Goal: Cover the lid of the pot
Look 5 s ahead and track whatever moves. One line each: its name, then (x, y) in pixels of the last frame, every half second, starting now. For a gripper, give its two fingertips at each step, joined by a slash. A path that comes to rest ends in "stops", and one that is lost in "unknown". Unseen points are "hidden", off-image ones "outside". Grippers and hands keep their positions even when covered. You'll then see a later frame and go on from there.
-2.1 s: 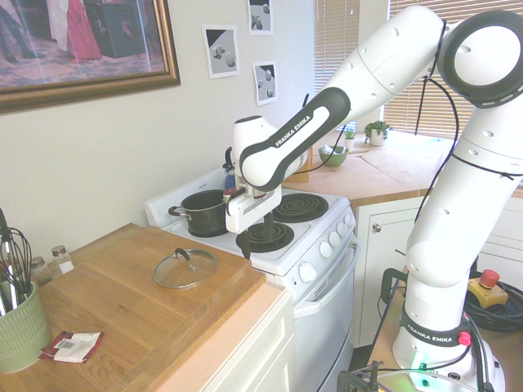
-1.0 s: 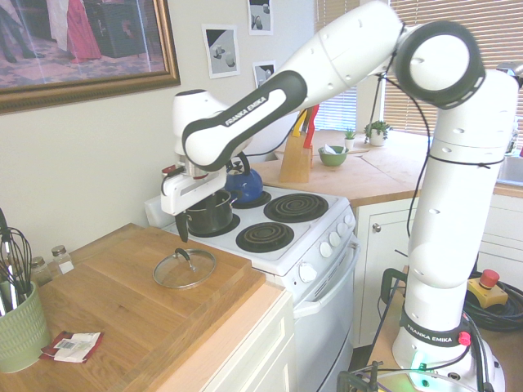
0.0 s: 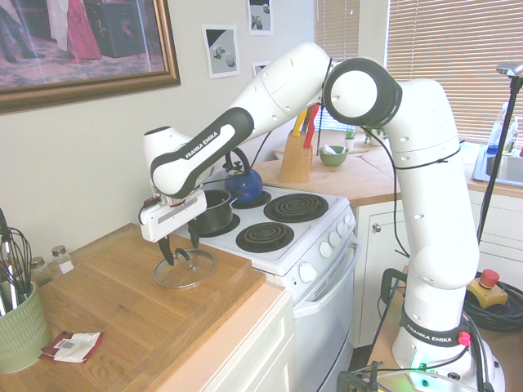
glass pot lid with black handle: (185, 268) (185, 268) (186, 267) (185, 256) (191, 220) (209, 184) (207, 190) (204, 194) (200, 196) (203, 196) (207, 197)
robot gripper: (172, 265)/(196, 247) (175, 265)/(192, 253) (181, 261)/(189, 258) (180, 251)/(187, 247) (186, 215)/(193, 211) (204, 178)/(211, 176) (202, 184)/(208, 182) (199, 188)/(205, 186) (194, 189)/(200, 187) (197, 190)/(203, 188) (201, 191)/(207, 189)

